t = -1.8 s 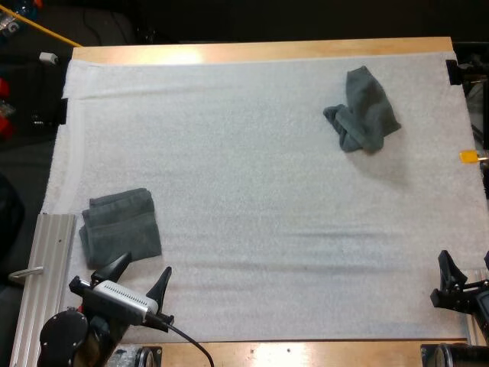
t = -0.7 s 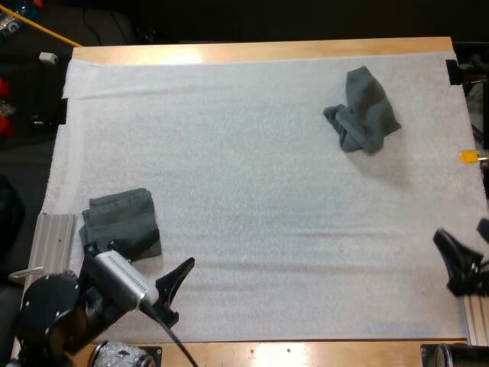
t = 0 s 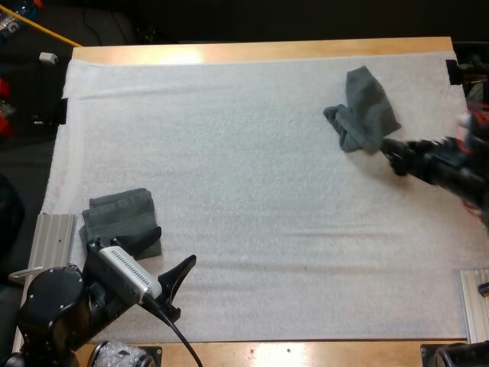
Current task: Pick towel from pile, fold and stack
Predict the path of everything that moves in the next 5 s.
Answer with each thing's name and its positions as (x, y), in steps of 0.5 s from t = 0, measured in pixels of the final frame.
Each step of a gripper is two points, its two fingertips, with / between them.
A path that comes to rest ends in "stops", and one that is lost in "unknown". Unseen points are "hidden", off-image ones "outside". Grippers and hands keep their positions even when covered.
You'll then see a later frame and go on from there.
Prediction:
dark grey towel: (362, 113) (362, 113) (361, 122) (359, 139) (357, 156) (337, 251) (297, 235) (274, 222) (270, 219) stops
robot's left gripper: (162, 235)/(193, 257) (162, 235)/(193, 257) (162, 241)/(193, 262) (164, 244)/(194, 265) (164, 241)/(194, 263) (164, 241)/(194, 263) (164, 241)/(194, 263) (164, 241)/(194, 263) (164, 247)/(194, 267) (161, 276)/(191, 293) (170, 286)/(197, 305)
robot's right gripper: (386, 146)/(423, 136) (371, 130)/(402, 138) (367, 135)/(376, 144) (379, 106)/(381, 106) (370, 135)/(372, 134) (346, 221)/(348, 220) (275, 180)/(282, 177) (259, 180)/(290, 163) (286, 243)/(317, 223) (289, 263)/(321, 260) (297, 249)/(315, 255)

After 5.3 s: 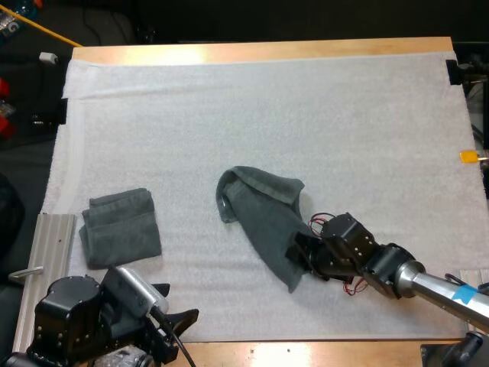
dark grey towel: (269, 219) (268, 202) (265, 213) (285, 229) (252, 195) (224, 176) (219, 175) (212, 184) (201, 199) stops
robot's left gripper: (169, 292)/(196, 311) (169, 293)/(196, 311) (169, 292)/(196, 311) (170, 289)/(197, 308) (171, 280)/(198, 300) (171, 280)/(198, 300) (142, 277)/(176, 290) (136, 291)/(170, 302) (136, 291)/(170, 303) (136, 291)/(171, 302) (136, 284)/(170, 296)
robot's right gripper: (290, 251)/(307, 256) (281, 203)/(282, 203) (274, 181)/(274, 180) (272, 194)/(273, 194) (207, 142)/(212, 141) (205, 163)/(237, 150) (219, 185)/(250, 177) (220, 189)/(234, 187) (180, 215)/(181, 214) (197, 222)/(216, 191) (244, 195)/(266, 171)

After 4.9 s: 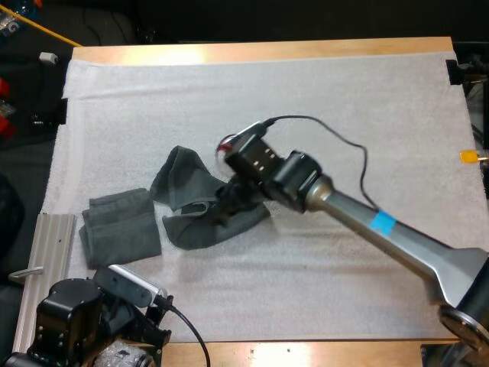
dark grey towel: (202, 202) (202, 202) (202, 202) (202, 204) (233, 218) (244, 222) (244, 222) (247, 226) (251, 242) (252, 262) (256, 263)
robot's left gripper: (136, 284)/(171, 296) (136, 284)/(170, 296) (136, 284)/(170, 295) (136, 284)/(170, 295) (143, 266)/(177, 279) (180, 231)/(210, 243) (198, 234)/(226, 242) (220, 242)/(222, 243) (206, 235)/(208, 235) (195, 259)/(196, 259) (197, 235)/(199, 235)
robot's right gripper: (226, 195)/(248, 169) (264, 223)/(284, 202) (250, 223)/(267, 203) (261, 217)/(262, 216) (303, 230)/(303, 230) (304, 232)/(304, 232) (304, 232)/(304, 232) (305, 231)/(306, 231) (335, 217)/(336, 217) (336, 254)/(336, 254) (325, 227)/(325, 227)

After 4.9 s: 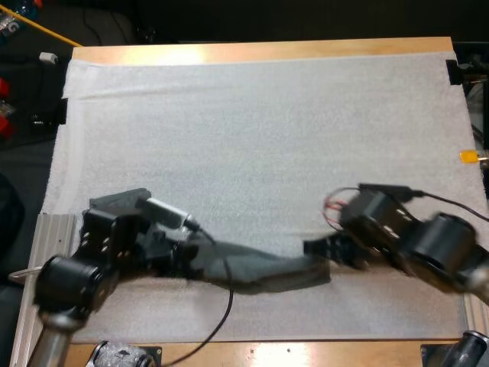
dark grey towel: (256, 268) (258, 236) (259, 230) (258, 228) (257, 225) (257, 224) (257, 224) (257, 221) stops
robot's left gripper: (195, 244)/(196, 244) (199, 188)/(200, 188) (205, 166)/(214, 165) (202, 147)/(221, 145) (176, 176)/(199, 179) (168, 213)/(192, 216) stops
robot's right gripper: (329, 238)/(329, 238) (313, 174)/(314, 174) (311, 138)/(324, 141) (311, 118)/(336, 116) (319, 150)/(323, 148) (286, 192)/(286, 192) (263, 185)/(263, 185) (253, 183)/(253, 183) (257, 185)/(257, 185) (283, 127)/(283, 127) (299, 83)/(299, 83)

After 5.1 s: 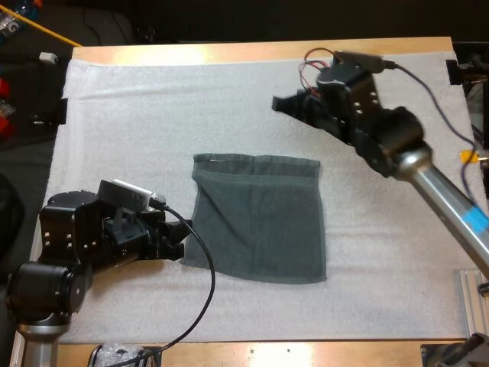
robot's left gripper: (167, 216)/(192, 219) (169, 215)/(193, 219) (169, 219)/(193, 223) (168, 228)/(193, 231) (168, 231)/(193, 234) (168, 234)/(193, 236) (168, 234)/(193, 236) (170, 233)/(194, 237) (191, 267)/(212, 265) (197, 261)/(216, 254) (197, 264)/(217, 255)
robot's right gripper: (303, 93)/(304, 93) (352, 169)/(387, 153) (384, 246)/(420, 235) (340, 271)/(367, 269) (329, 269)/(343, 271) (321, 269)/(334, 272) (321, 267)/(324, 268) (325, 262)/(326, 262) (340, 267)/(341, 268) stops

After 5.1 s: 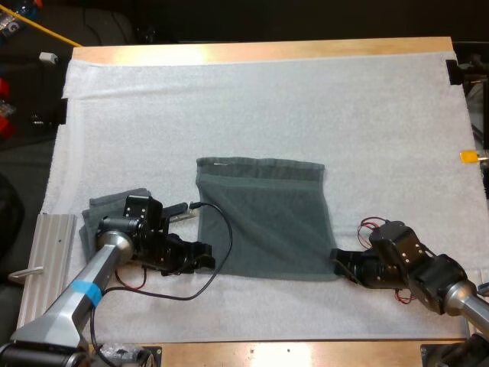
dark grey towel: (265, 219) (265, 219) (265, 223) (265, 235) (265, 232) (265, 218) (266, 213) stops
robot's left gripper: (197, 265)/(217, 256) (206, 261)/(212, 258) (207, 267)/(208, 267) (198, 285)/(198, 285) (207, 240)/(207, 240) (214, 206)/(215, 206) (211, 181)/(212, 181) (208, 182)/(219, 177) (209, 185)/(224, 178) (192, 220)/(212, 218) (186, 266)/(206, 263)
robot's right gripper: (342, 267)/(343, 267) (342, 267)/(343, 267) (342, 266)/(343, 266) (338, 286)/(339, 286) (331, 247)/(332, 248) (330, 208)/(330, 209) (338, 194)/(338, 195) (328, 178)/(342, 189) (329, 191)/(356, 197) (341, 220)/(373, 219) (359, 216)/(389, 217)

